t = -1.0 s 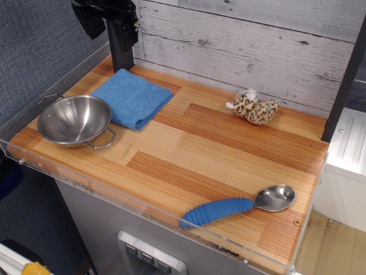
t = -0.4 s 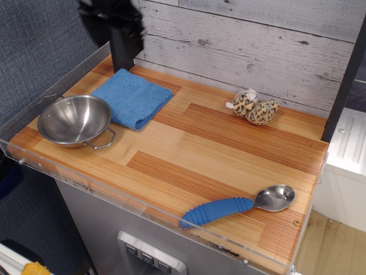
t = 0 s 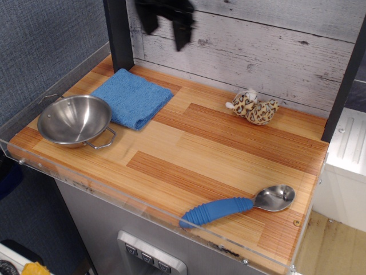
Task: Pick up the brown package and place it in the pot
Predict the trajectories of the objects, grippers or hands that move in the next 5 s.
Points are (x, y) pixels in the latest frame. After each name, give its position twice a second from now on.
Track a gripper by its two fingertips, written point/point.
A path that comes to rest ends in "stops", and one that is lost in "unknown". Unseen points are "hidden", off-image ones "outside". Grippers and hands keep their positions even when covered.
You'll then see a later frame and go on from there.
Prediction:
leopard-print plush toy: (253, 108) (253, 108) (253, 109) (257, 109) (261, 108) (260, 103) (255, 85) (181, 60) (94, 72) (52, 107) (41, 115)
black robot gripper: (150, 33)/(180, 49) (209, 60)/(237, 79) (238, 87)/(264, 104) (248, 93)/(267, 105) (258, 99)/(271, 107) (258, 93)/(270, 102) (253, 75)/(265, 84) (179, 49)/(192, 58) (93, 61)/(108, 70) (51, 96)/(67, 106) (39, 103)/(54, 112)

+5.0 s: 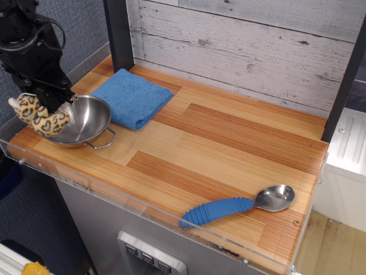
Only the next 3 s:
leopard-print plush toy: (41, 115) (51, 112) (63, 119) (62, 124) stops
black robot gripper: (39, 103)/(54, 112) (49, 102)/(62, 111) (62, 109)/(74, 118) (55, 111)/(83, 124) (56, 99)/(88, 114) (59, 56)/(92, 72) (58, 40)/(93, 57)

